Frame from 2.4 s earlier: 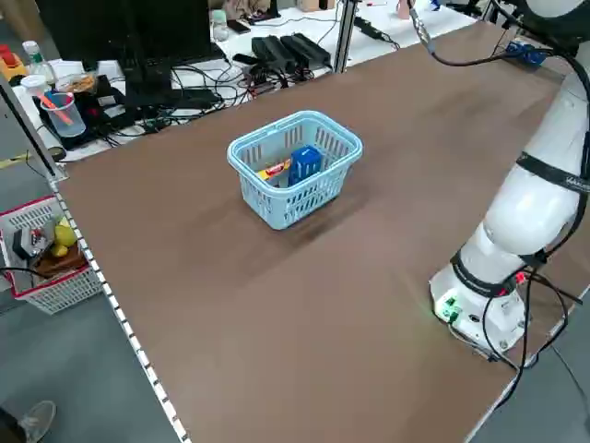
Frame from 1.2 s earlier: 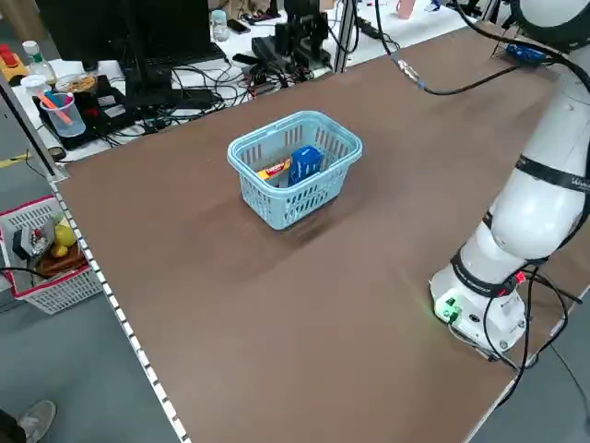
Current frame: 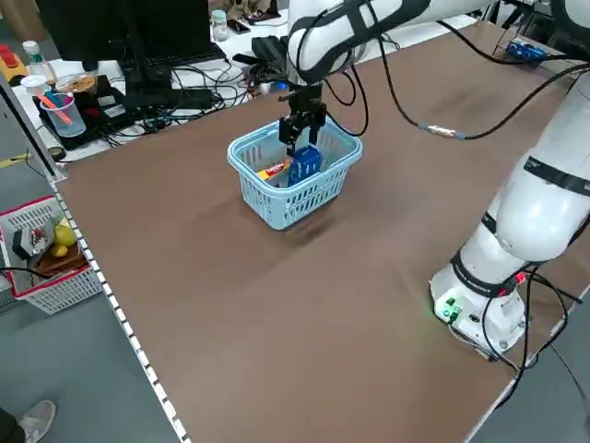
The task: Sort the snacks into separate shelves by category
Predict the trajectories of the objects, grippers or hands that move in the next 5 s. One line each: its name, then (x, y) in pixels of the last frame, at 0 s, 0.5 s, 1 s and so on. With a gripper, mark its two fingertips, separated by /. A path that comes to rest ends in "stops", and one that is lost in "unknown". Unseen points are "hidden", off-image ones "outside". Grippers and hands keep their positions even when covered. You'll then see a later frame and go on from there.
blue snack box: (304, 175) (304, 175) (304, 171) (304, 148) (304, 125) (321, 105) (365, 89) (409, 73) (425, 83) (439, 91) (447, 96)
left gripper: (290, 154)/(313, 142) (292, 158)/(314, 147) (294, 156)/(314, 146) (295, 131)/(314, 122) (296, 106)/(313, 97) (315, 85)/(331, 78) (362, 69)/(377, 65) (409, 54)/(422, 53) (427, 65)/(441, 63) (442, 75)/(457, 73) (449, 79)/(465, 78)

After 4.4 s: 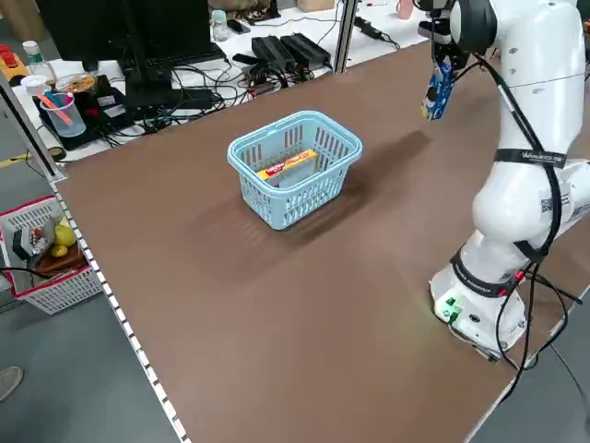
blue snack box: (438, 90) (446, 95) (454, 100) (458, 103) stops
left gripper: (441, 74)/(455, 72) (447, 78)/(463, 77) (454, 82)/(471, 82) (457, 84)/(476, 86) (455, 85)/(477, 89) (448, 82)/(472, 88) (420, 64)/(442, 72) (391, 46)/(411, 55) (361, 37)/(378, 48) (320, 65)/(337, 79) (279, 93)/(296, 109)

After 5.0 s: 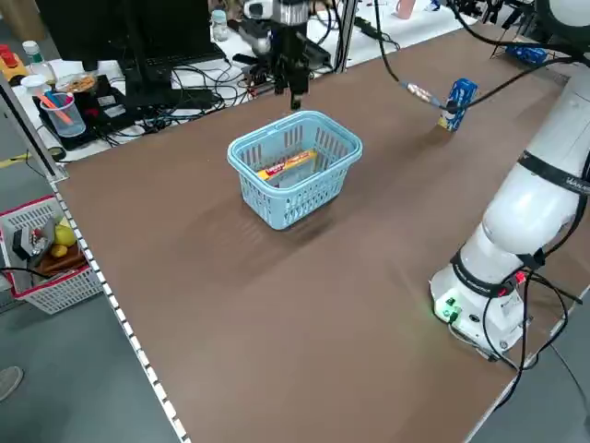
yellow and white snack box: (289, 175) (289, 175) (289, 175) (289, 175) (289, 175) (290, 177) (292, 179) (292, 177) (292, 173) (295, 153) (296, 123)
left gripper: (279, 93)/(296, 109) (278, 118)/(296, 135) (277, 143)/(297, 161) (280, 153)/(299, 171) (282, 162)/(299, 179) (285, 167)/(297, 181) (288, 172)/(295, 180) (289, 170)/(293, 177) (288, 165)/(292, 171) (292, 143)/(296, 150) (294, 112)/(298, 120)
right gripper: (483, 23)/(504, 29) (471, 34)/(497, 39) (459, 45)/(490, 50) (454, 59)/(485, 63) (451, 63)/(480, 67) (450, 66)/(478, 71) (449, 70)/(477, 75) (450, 73)/(477, 78) (451, 75)/(478, 81) (453, 76)/(481, 82) (454, 77)/(482, 84)

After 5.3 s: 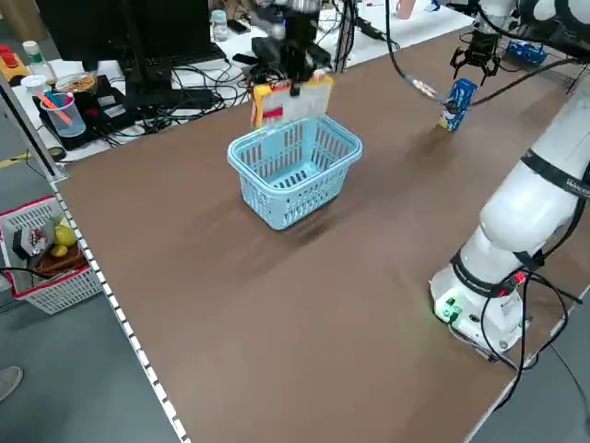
blue snack box: (457, 104) (457, 104) (457, 104) (457, 104) (457, 104) (456, 104) (458, 102) (466, 95) (486, 82) (504, 71) hidden
yellow and white snack box: (292, 102) (311, 82) (319, 77) (325, 76) (329, 76) (330, 77) (334, 75) (341, 71) (367, 69) (395, 69) (418, 71)
left gripper: (292, 88)/(295, 96) (309, 69)/(312, 77) (319, 65)/(321, 72) (325, 65)/(327, 71) (329, 65)/(330, 72) (330, 66)/(332, 72) (334, 64)/(336, 70) (341, 60)/(343, 66) (367, 59)/(370, 65) (396, 60)/(399, 65) (419, 62)/(422, 67)
right gripper: (454, 78)/(481, 86) (452, 81)/(480, 87) (451, 82)/(478, 89) (451, 83)/(477, 91) (452, 84)/(476, 91) (454, 85)/(473, 91) (459, 83)/(474, 87) (465, 75)/(481, 78) (481, 64)/(497, 67) (495, 55)/(512, 57) outside

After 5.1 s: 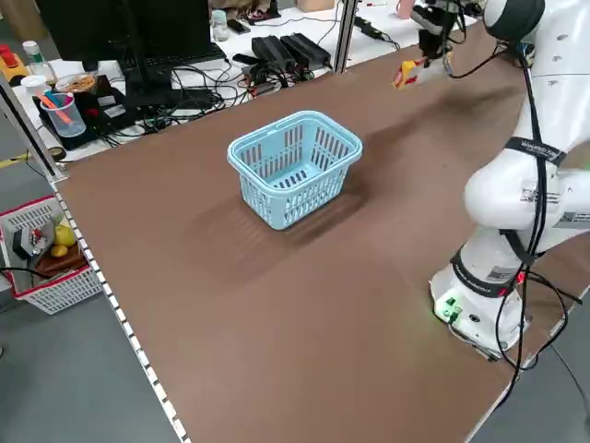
yellow and white snack box: (422, 71) (434, 87) (446, 102) (448, 106) stops
left gripper: (424, 63)/(427, 67) (435, 78)/(439, 82) (447, 93)/(451, 97) (447, 97)/(455, 102) (445, 98)/(457, 104) (443, 100)/(459, 107) (440, 75)/(456, 85) (417, 52)/(437, 66) (391, 39)/(411, 52) (364, 29)/(384, 40) (344, 22)/(361, 34)

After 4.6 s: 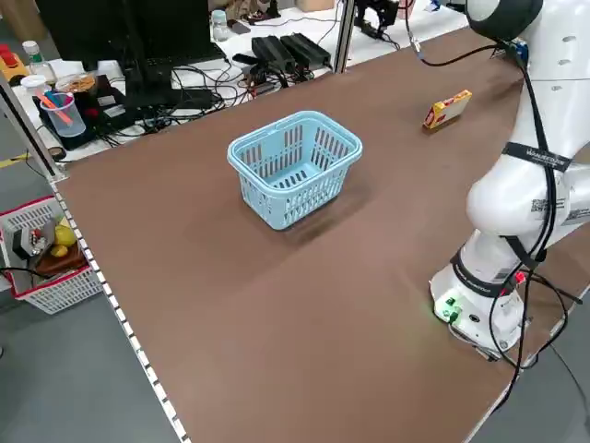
left gripper: (359, 27)/(379, 38) (340, 21)/(357, 33) (321, 15)/(335, 29) (316, 9)/(329, 23) (321, 2)/(335, 16) (323, 7)/(344, 13) (326, 13)/(354, 10) outside outside outside outside
right gripper: outside outside (490, 54)/(505, 59) (481, 52)/(497, 59) (465, 48)/(482, 60) (464, 50)/(480, 64) (464, 53)/(477, 68) (464, 48)/(477, 66) (464, 51)/(479, 69) (465, 62)/(482, 77) (466, 70)/(484, 84)

